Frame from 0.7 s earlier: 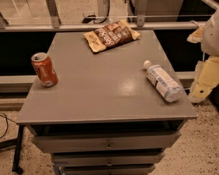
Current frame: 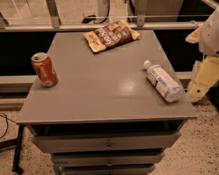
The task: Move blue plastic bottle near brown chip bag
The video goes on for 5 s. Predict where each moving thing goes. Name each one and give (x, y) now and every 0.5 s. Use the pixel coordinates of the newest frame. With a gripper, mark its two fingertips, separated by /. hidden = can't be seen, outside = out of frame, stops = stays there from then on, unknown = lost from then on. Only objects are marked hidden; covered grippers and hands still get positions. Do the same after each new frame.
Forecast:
blue plastic bottle: (163, 82) (163, 82) (163, 82) (162, 81) (158, 78) (155, 60) (155, 49) (153, 45) (146, 39) (139, 36) (132, 37)
robot gripper with yellow fingers: (189, 99)/(187, 40) (173, 95)/(180, 48) (156, 91)/(173, 55) (150, 91)/(164, 67) (148, 88)/(157, 71) (147, 69)/(156, 52) (148, 58)/(156, 41) (146, 55)/(154, 37) (141, 49)/(147, 31) (136, 45)/(140, 26) (131, 47)/(132, 27)

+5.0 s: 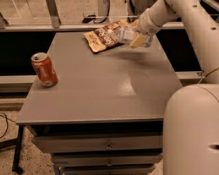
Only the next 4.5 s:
blue plastic bottle: (132, 37) (129, 39) (127, 39) (127, 41) (132, 47) (131, 46) (131, 46) (130, 45) stops
robot gripper with yellow fingers: (131, 47)/(132, 27) (129, 48)/(128, 28) (128, 48)/(125, 28) (128, 50)/(122, 27) (132, 57)/(118, 22) (130, 51)/(122, 15) (127, 45)/(125, 7) (125, 42)/(128, 3) (126, 44)/(133, 5) (132, 46)/(143, 7)

